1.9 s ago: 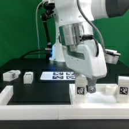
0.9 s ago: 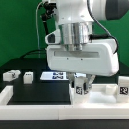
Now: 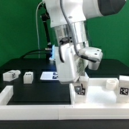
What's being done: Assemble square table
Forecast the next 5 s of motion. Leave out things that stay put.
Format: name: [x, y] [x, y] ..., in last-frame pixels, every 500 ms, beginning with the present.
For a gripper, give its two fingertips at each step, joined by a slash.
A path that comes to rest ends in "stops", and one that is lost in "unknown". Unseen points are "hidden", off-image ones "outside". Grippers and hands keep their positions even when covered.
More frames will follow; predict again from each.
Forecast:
white square tabletop: [97, 95] [96, 99] stops
gripper: [82, 87]/[79, 91] [82, 87]/[78, 91] [95, 70]/[89, 78] [100, 67]/[96, 75] [99, 68]/[96, 73] [99, 70]/[97, 75] [96, 71]/[100, 77] [94, 74]/[99, 79] [92, 85]/[97, 90] [93, 88]/[97, 92] [94, 90]/[94, 90]

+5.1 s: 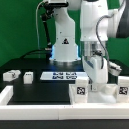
white square tabletop: [97, 99] [91, 97] [85, 96] [84, 94] [79, 91] [75, 87] [74, 86] [68, 84] [63, 83] [83, 85] [89, 89]
white table leg: [81, 91] [78, 91] [75, 91] [79, 90] [90, 87] [95, 79] [97, 77] [90, 72] [82, 70] [98, 72] [103, 74]
white table leg: [123, 91] [117, 89] [111, 87] [109, 84] [103, 77] [89, 69] [80, 69] [64, 67] [51, 66] [66, 69] [71, 73]
gripper: [94, 90]/[94, 90] [94, 90]/[94, 90] [83, 88]/[84, 89] [70, 88]/[71, 88] [57, 87]/[59, 87] [49, 86]/[51, 86] [53, 88]/[54, 88] [51, 88]/[52, 88] [59, 89]/[60, 88] [86, 94]/[86, 93] [88, 96]/[87, 95]

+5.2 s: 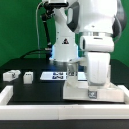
white square tabletop: [91, 90] [93, 93] [95, 96] [97, 98] stops
white table leg: [105, 76] [107, 77] [109, 78] [111, 79] stops
white table leg: [73, 74] [74, 76] [76, 77] [77, 79] stops
gripper: [92, 97]/[91, 96] [102, 102]/[102, 102] [101, 103]/[101, 102] [101, 104]/[100, 103] [102, 107]/[98, 100] [102, 107]/[98, 100] [87, 85]/[87, 81] [79, 77]/[85, 75] [58, 67]/[73, 66] [41, 66]/[62, 66] [25, 69]/[47, 69]

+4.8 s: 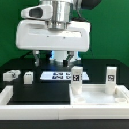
white table leg: [28, 77] [28, 77] [28, 77] [28, 77] [28, 77] [28, 77] [28, 77] [28, 77] [29, 77] [30, 74] [33, 60]
gripper: [40, 66]/[63, 67] [18, 69]/[39, 69] [20, 71]/[40, 70] [22, 71]/[40, 70] [16, 77]/[33, 75] [15, 77]/[33, 75] [19, 78]/[36, 75] [20, 79]/[36, 77] [25, 78]/[32, 77] [25, 75]/[32, 74] [29, 60]/[37, 59]

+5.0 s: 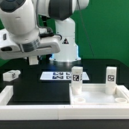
white table leg: [33, 60] [49, 53] [53, 52] [77, 50] [92, 54] [101, 62] [110, 70] [111, 78] [121, 80] [124, 84] [123, 87]
gripper: [29, 60]/[37, 59] [46, 51]/[55, 50] [49, 49]/[58, 49] [78, 42]/[89, 42] [75, 41]/[86, 42] [110, 62]/[121, 61] [117, 63]/[128, 63] [104, 73]/[115, 73] [117, 73]/[128, 72] [119, 77]/outside [118, 82]/[128, 82]

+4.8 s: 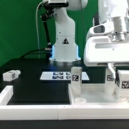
white table leg: [124, 86] [121, 88] [121, 88] [121, 88] [121, 88] [121, 88] [119, 88] [120, 87] [122, 88] [123, 88] [123, 89]
gripper: [119, 80]/outside [118, 82]/[128, 82] [111, 83]/outside [114, 78]/outside [112, 80]/outside [108, 80]/outside [110, 80]/[126, 79] [112, 80]/[124, 80] [119, 80]/[127, 81] [119, 80]/[126, 82] [112, 81]/outside

